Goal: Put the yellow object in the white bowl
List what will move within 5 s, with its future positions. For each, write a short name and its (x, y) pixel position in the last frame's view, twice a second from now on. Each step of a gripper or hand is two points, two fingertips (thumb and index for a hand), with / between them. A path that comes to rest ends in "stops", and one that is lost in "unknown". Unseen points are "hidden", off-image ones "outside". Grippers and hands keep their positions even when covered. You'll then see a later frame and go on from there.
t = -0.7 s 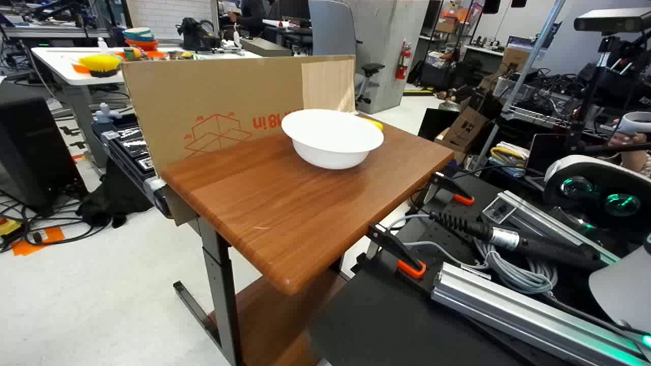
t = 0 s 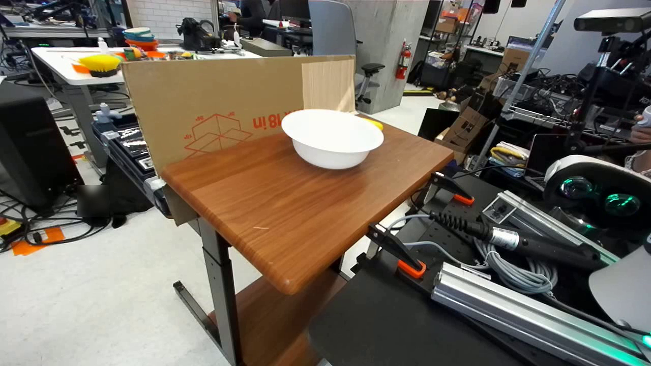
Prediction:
yellow toy corn: (369, 124) (369, 124) (369, 124) (369, 124) (369, 124) (369, 124) (369, 124) (369, 124) (370, 124) (366, 115) (347, 91)
white mug: (649, 118) (612, 126) (577, 143) (543, 166) (530, 184) (527, 191) (524, 197) (522, 201) (526, 199) (534, 197) hidden
human hand: (638, 118)/(632, 131) (604, 126)/(596, 132) (568, 145)/(560, 150) (530, 169)/(524, 176) (534, 191)/(523, 195) outside outside outside outside outside outside
gripper: (517, 6)/(492, 13) (514, 6)/(490, 13) (455, 17)/(447, 25) (408, 48)/(399, 54) (384, 77)/(368, 85) (385, 98)/(369, 108) (394, 111)/(376, 121) (385, 117)/(366, 128) (372, 118)/(362, 124) (377, 118)/(371, 121) (358, 89)/(352, 91)

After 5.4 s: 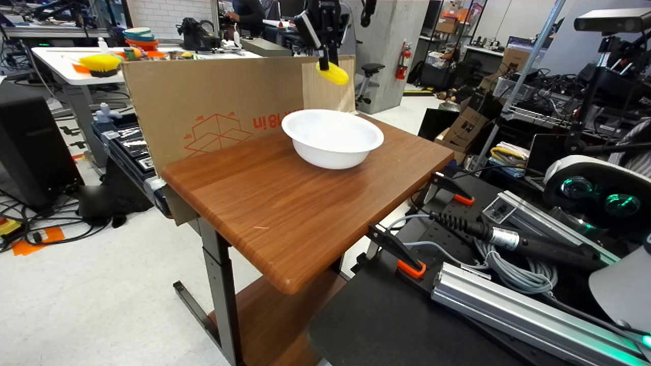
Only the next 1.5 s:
yellow toy corn: (332, 72) (341, 102) (343, 124) (330, 142)
gripper: (334, 68)/(326, 70) (344, 99)/(335, 102) (354, 106)/(343, 110) (366, 80)/(335, 89)

